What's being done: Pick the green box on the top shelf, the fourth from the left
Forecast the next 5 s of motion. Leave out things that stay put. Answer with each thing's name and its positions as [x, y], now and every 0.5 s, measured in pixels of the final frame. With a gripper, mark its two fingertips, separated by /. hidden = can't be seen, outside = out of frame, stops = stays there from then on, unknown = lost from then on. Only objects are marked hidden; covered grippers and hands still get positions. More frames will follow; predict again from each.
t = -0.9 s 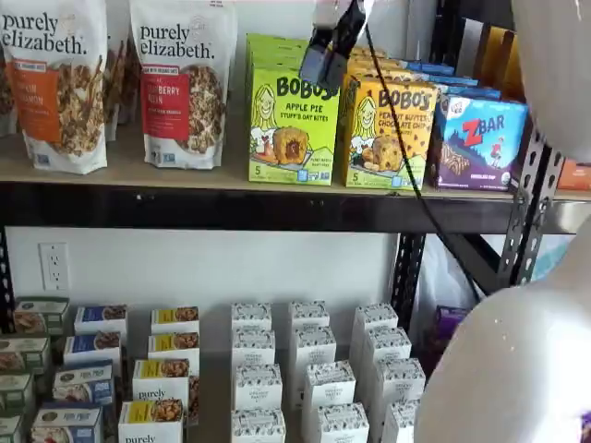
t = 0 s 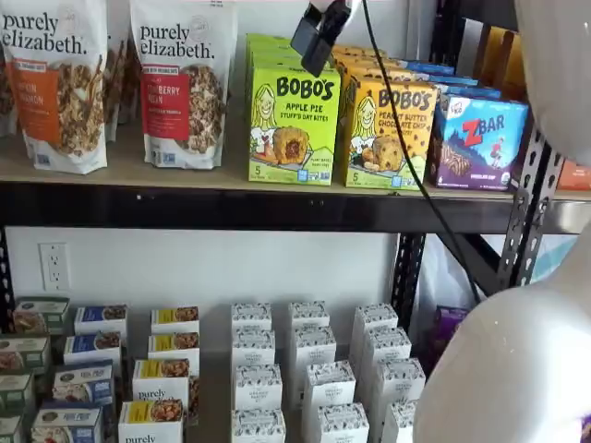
robot gripper: [309, 72]/[298, 52] [296, 69]/[289, 42] [301, 84]/[294, 55] [310, 94]/[300, 65] [316, 103]/[308, 70] [315, 105]/[309, 73] [314, 105]/[308, 78] [312, 105]/[308, 83] [311, 105]/[308, 87] stops

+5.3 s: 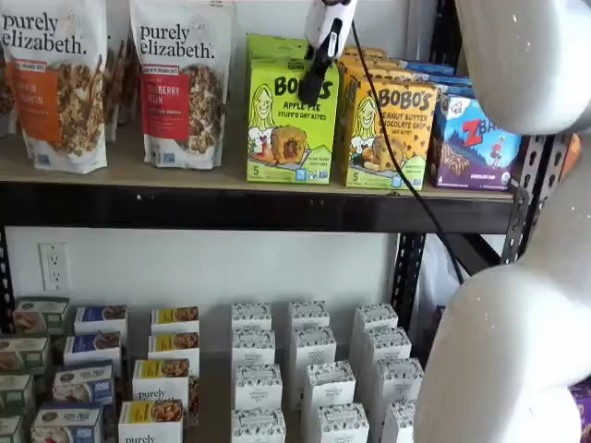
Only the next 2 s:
green Bobo's apple pie box: [292, 122] [297, 118] [301, 100] [315, 100] [334, 116]
robot gripper: [307, 102]/[306, 89] [314, 97]/[311, 83] [322, 81]/[320, 67] [336, 82]/[333, 68] [355, 99]/[351, 84]

